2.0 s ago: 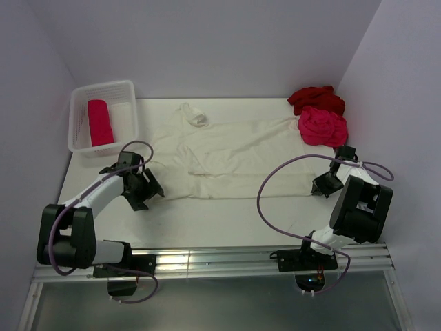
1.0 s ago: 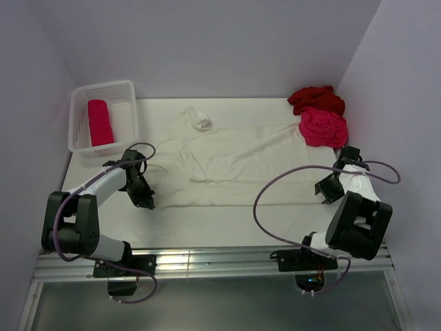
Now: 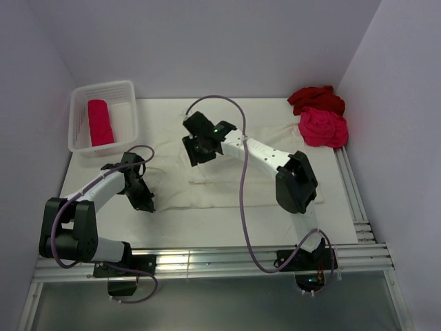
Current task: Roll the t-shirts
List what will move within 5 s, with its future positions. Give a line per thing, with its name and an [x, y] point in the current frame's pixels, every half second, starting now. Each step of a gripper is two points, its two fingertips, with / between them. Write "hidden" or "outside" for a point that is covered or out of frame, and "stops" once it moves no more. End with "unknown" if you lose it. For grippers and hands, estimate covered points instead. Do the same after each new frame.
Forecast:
robot's right gripper: [193, 164]/[202, 161] [187, 176]/[196, 171] [184, 185]/[191, 180] [190, 179]/[195, 175] [194, 176]/[194, 176] [211, 160]/[211, 160] [217, 160]/[217, 160] [216, 161]/[226, 161] [277, 176]/[288, 184] [309, 193]/[316, 205] [312, 203]/[316, 213]

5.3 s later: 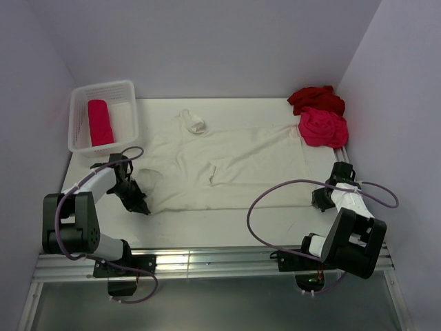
white t-shirt: [225, 168] [224, 174] stops
robot's left gripper: [149, 212]/[149, 212] [146, 216]/[146, 216] [135, 224]/[154, 207] [139, 175]/[158, 161] [155, 146]/[172, 134] [165, 142]/[181, 132] [171, 144]/[186, 135] [167, 133]/[181, 123] [176, 134]/[189, 124] [176, 136]/[189, 126] [176, 146]/[189, 135]
robot's right gripper: [314, 205]/[314, 205] [314, 219]/[314, 219] [319, 206]/[326, 219] [279, 147]/[288, 155] [215, 117]/[225, 122] [197, 121]/[207, 128] [194, 119]/[194, 119] [204, 116]/[209, 121] [201, 126]/[210, 133] [196, 121]/[204, 128] [196, 126]/[204, 133]

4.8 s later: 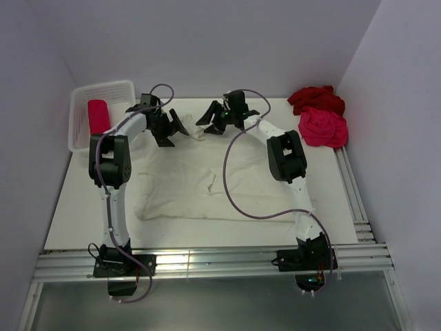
robot's left gripper: [175, 145]/[188, 135] [176, 147]/[189, 137] [176, 147]/[189, 137] [176, 147]/[189, 137] [173, 142]/[186, 132] [166, 127]/[179, 118] [171, 124]/[184, 118] [177, 123]/[182, 121] [182, 123]/[182, 123] [168, 120]/[168, 120] [168, 119]/[168, 119]
robot's right gripper: [196, 125]/[203, 132] [198, 128]/[202, 132] [200, 124]/[200, 124] [219, 117]/[219, 117] [223, 118]/[229, 125] [260, 112]/[266, 119] [267, 122]/[274, 129] [280, 127]/[287, 134] [288, 140]/[296, 146] [295, 137]/[301, 143] [294, 133]/[299, 139]

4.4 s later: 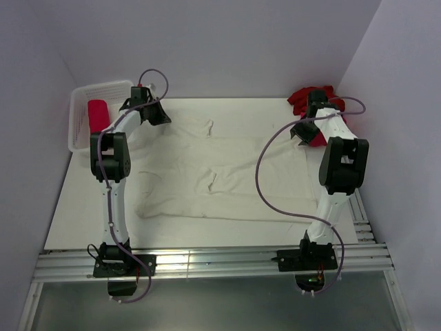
robot's left gripper: [171, 121]/[171, 121] [168, 119]/[168, 119] [168, 120]/[168, 120] [168, 119]/[168, 119] [168, 114]/[168, 114] [166, 117]/[166, 117] [165, 121]/[165, 121] [165, 119]/[165, 119] [163, 117]/[163, 117] [163, 126]/[163, 126] [163, 131]/[163, 131]
robot's right gripper: [293, 138]/[300, 144] [294, 134]/[299, 140] [293, 128]/[298, 135] [293, 134]/[293, 134] [292, 130]/[292, 130] [295, 135]/[295, 135] [299, 143]/[299, 143] [303, 144]/[303, 144] [302, 146]/[302, 146] [302, 147]/[302, 147] [302, 150]/[302, 150]

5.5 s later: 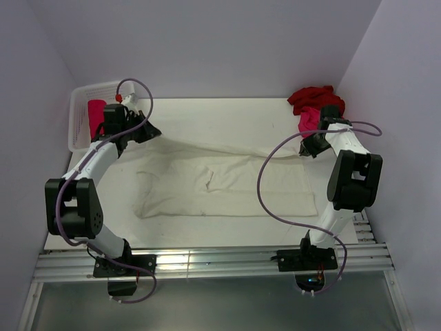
robot's left gripper: [160, 132]/[160, 132] [161, 141]/[161, 141] [158, 137]/[158, 137] [157, 142]/[157, 142] [158, 149]/[158, 149] [159, 158]/[159, 158] [160, 172]/[160, 172] [159, 185]/[167, 180] [155, 181]/[164, 174] [153, 153]/[160, 148] [156, 153]/[162, 148]
robot's right gripper: [301, 155]/[301, 155] [303, 154]/[303, 154] [303, 156]/[303, 156] [304, 162]/[304, 162] [305, 169]/[305, 169] [304, 178]/[304, 178] [303, 182]/[303, 182] [301, 175]/[308, 184] [268, 134]/[277, 140] [208, 141]/[217, 144] [184, 151]/[192, 155]

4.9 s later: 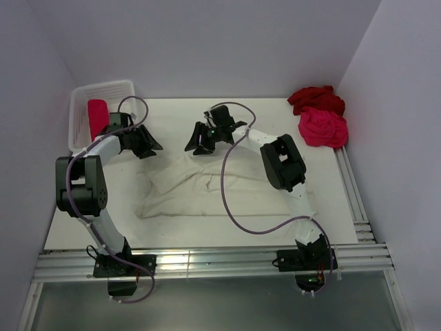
robot's left gripper: [156, 153]/[162, 148] [157, 152]/[163, 148] [161, 157]/[168, 153] [162, 165]/[169, 161] stops
robot's right gripper: [186, 150]/[193, 154] [184, 152]/[192, 155] [184, 153]/[191, 156] [185, 157]/[190, 159] [187, 161]/[187, 161] [189, 167]/[189, 167] [199, 181]/[199, 181] [206, 194]/[211, 195] [190, 174]/[197, 174] [166, 184]/[174, 179] [170, 193]/[178, 186]

